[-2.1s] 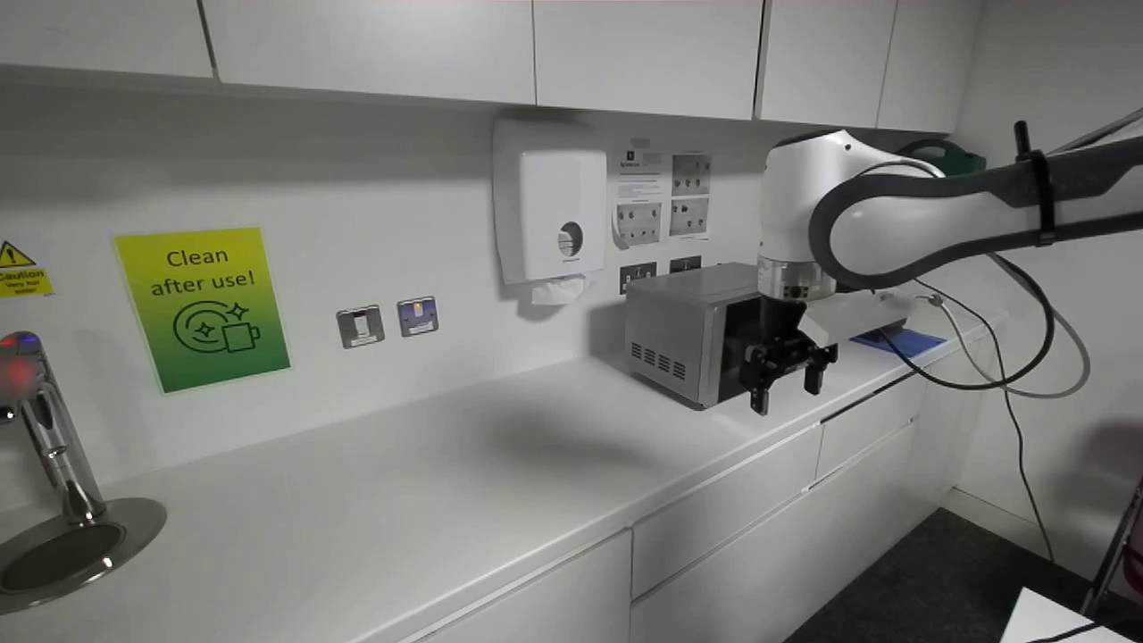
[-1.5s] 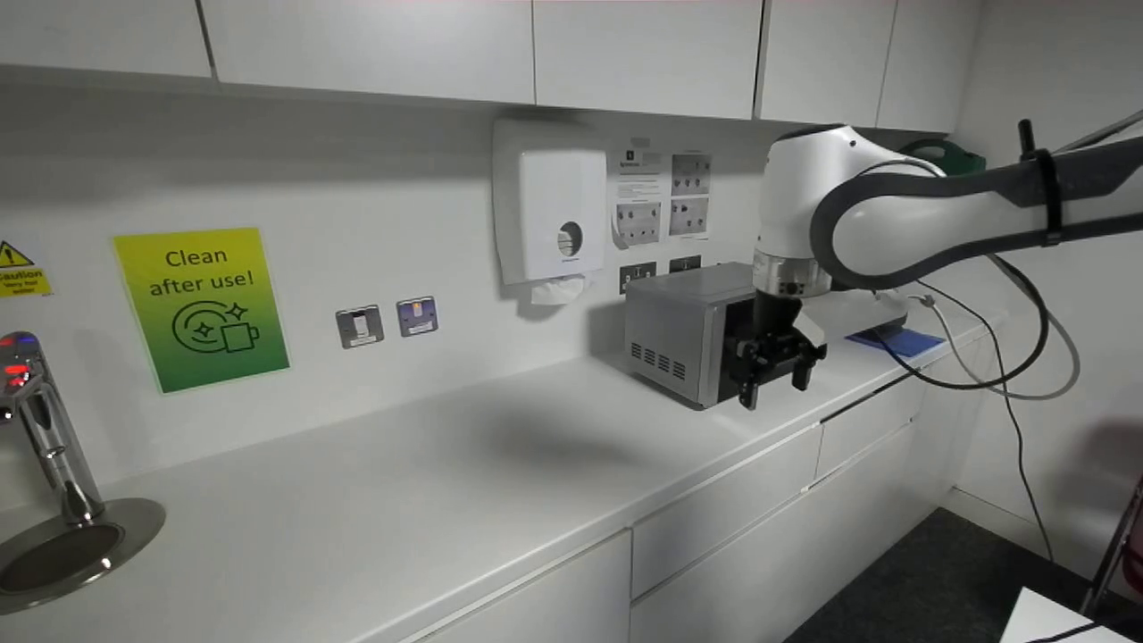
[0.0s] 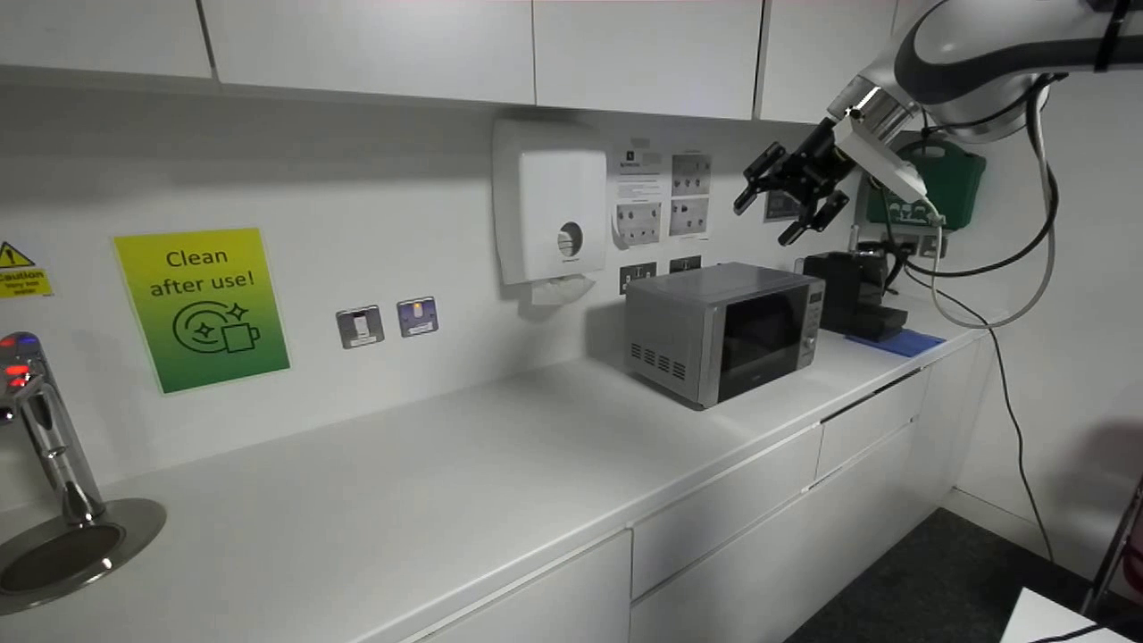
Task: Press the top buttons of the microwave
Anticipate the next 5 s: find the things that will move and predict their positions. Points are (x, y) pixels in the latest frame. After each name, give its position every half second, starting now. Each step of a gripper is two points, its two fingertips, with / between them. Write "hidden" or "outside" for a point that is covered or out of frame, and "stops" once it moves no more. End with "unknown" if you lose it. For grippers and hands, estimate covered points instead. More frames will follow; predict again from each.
gripper: (778, 243)/(737, 215) (780, 233)/(740, 202) (825, 202)/(795, 169) (793, 186)/(777, 145) (786, 186)/(770, 144) (786, 186)/(770, 144) (786, 186)/(770, 144) (787, 186)/(772, 144) (809, 181)/(802, 137) (815, 211)/(809, 171) (816, 228)/(808, 191)

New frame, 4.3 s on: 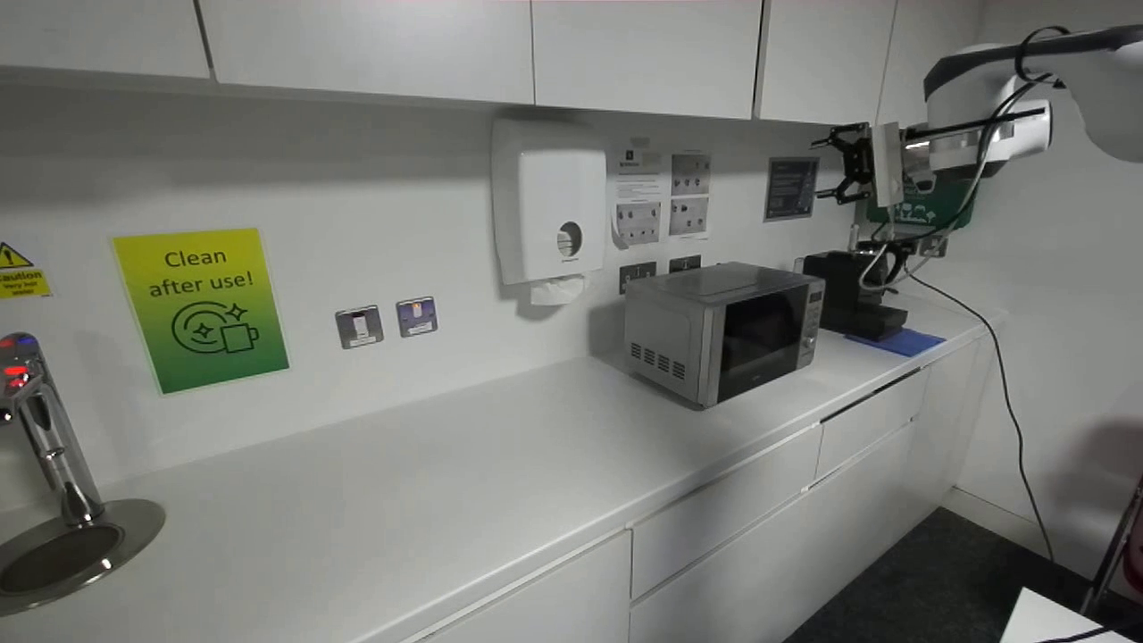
gripper: (815, 194)/(810, 152) (814, 224)/(806, 186) (823, 232)/(816, 195) (824, 234)/(816, 198) (832, 265)/(821, 230) (845, 294)/(833, 262) (848, 298)/(839, 267) (836, 331)/(826, 300) (824, 322)/(817, 301) (818, 314)/(817, 311) (819, 312)/(819, 312)

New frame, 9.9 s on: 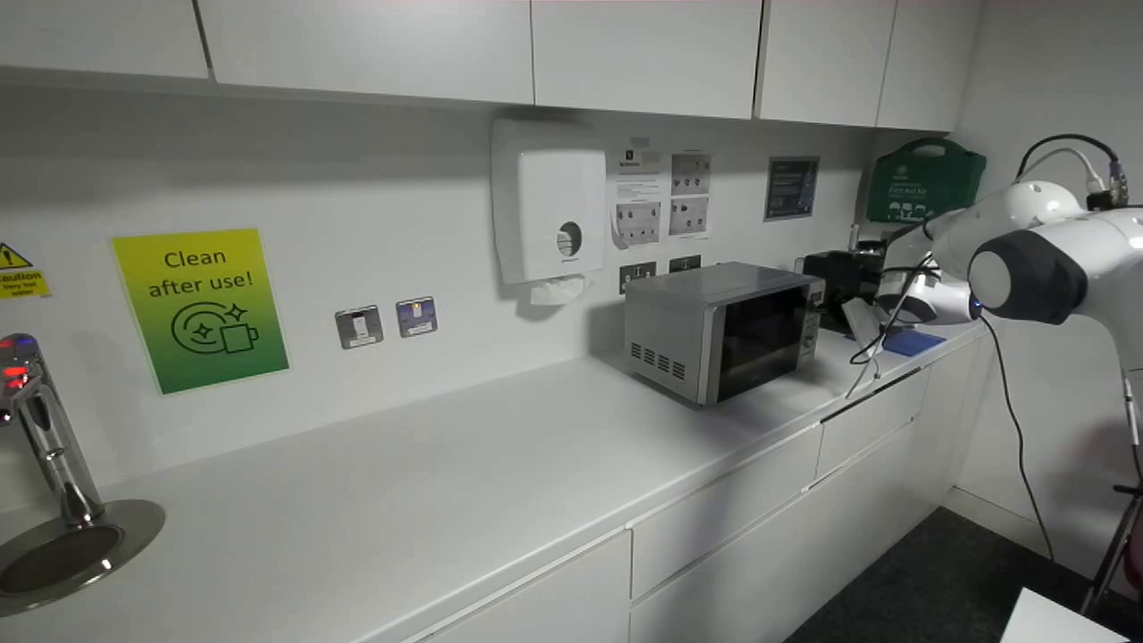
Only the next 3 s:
gripper: (817, 311)/(817, 311) (819, 311)/(819, 311) (821, 312)/(821, 312) (820, 314)/(820, 314) (820, 313)/(820, 313) (867, 316)/(867, 316) (927, 388)/(927, 388)

